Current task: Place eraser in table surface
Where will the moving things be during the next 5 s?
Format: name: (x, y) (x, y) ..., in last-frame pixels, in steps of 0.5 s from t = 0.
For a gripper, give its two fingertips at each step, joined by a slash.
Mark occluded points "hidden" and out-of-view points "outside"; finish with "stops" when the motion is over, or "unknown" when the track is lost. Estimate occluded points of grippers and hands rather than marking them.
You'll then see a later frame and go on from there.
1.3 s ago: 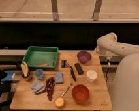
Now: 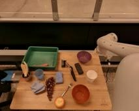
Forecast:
black eraser: (79, 69) (79, 69) (79, 69) (79, 69) (79, 69) (79, 69) (79, 69) (79, 69) (79, 69) (80, 67) (80, 62)
robot's right gripper: (95, 54)/(107, 55) (95, 54)/(107, 55) (95, 54)/(106, 55) (86, 56)/(98, 56) (78, 65)/(89, 63) (76, 67)/(87, 64) (76, 68)/(86, 66) (76, 69)/(86, 67) (79, 69)/(83, 69) (81, 69)/(82, 68) (82, 65)/(83, 65)

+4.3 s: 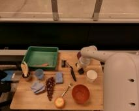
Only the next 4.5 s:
black eraser: (80, 68) (80, 64) (81, 59) (81, 57) (80, 59) (79, 63) (78, 66) (79, 67) (79, 68) (80, 69)
robot's right gripper: (81, 69)/(82, 69) (82, 67)/(83, 67) (82, 61)/(83, 61) (83, 57)/(84, 57) (82, 60)/(83, 60) (80, 64)/(81, 63) (79, 67)/(82, 66) (75, 68)/(85, 67) (76, 68)/(86, 67) (78, 65)/(89, 64)

